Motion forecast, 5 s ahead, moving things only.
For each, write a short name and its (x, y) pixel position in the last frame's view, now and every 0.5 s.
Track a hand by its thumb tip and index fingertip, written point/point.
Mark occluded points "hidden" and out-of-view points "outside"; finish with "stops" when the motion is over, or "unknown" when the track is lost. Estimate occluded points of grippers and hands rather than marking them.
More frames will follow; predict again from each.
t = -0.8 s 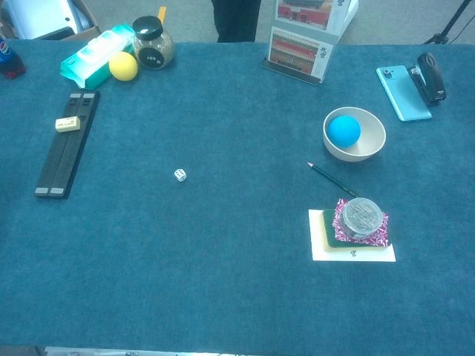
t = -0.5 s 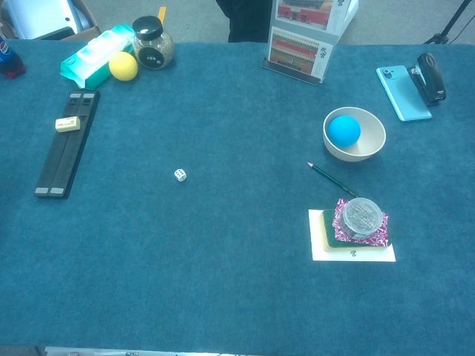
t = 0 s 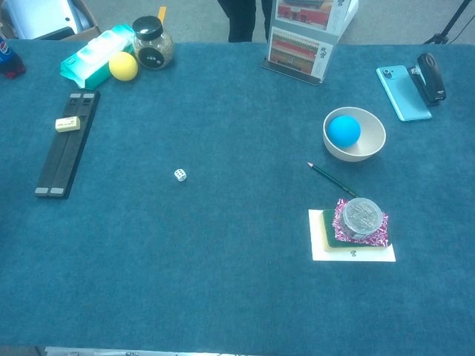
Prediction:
small white die: (180, 175) (180, 175) (180, 175) (180, 175) (180, 175) (180, 175) (180, 175) (181, 175) (181, 174) (180, 174) (178, 164)
five-fingered robot hand: outside (53, 165)/(57, 145) (107, 168)/(114, 151) (150, 177)/(159, 159) (163, 176)/(168, 159) (168, 179)/(179, 161) (174, 182)/(189, 164) (179, 179)/(193, 165) (176, 182)/(188, 169) (175, 182)/(186, 169) (175, 169)/(182, 158)

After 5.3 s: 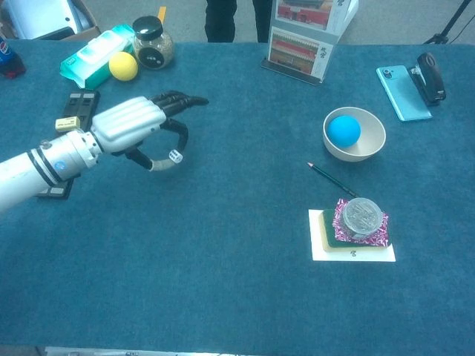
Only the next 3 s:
small white die: (176, 156) (148, 156) (189, 135) (195, 198) (196, 204) stops
five-fingered robot hand: (174, 161)/(180, 151) (148, 162)/(150, 151) (132, 115)/(146, 53) (112, 120)/(123, 60) (73, 138)/(86, 97) (33, 147)/(44, 119) outside

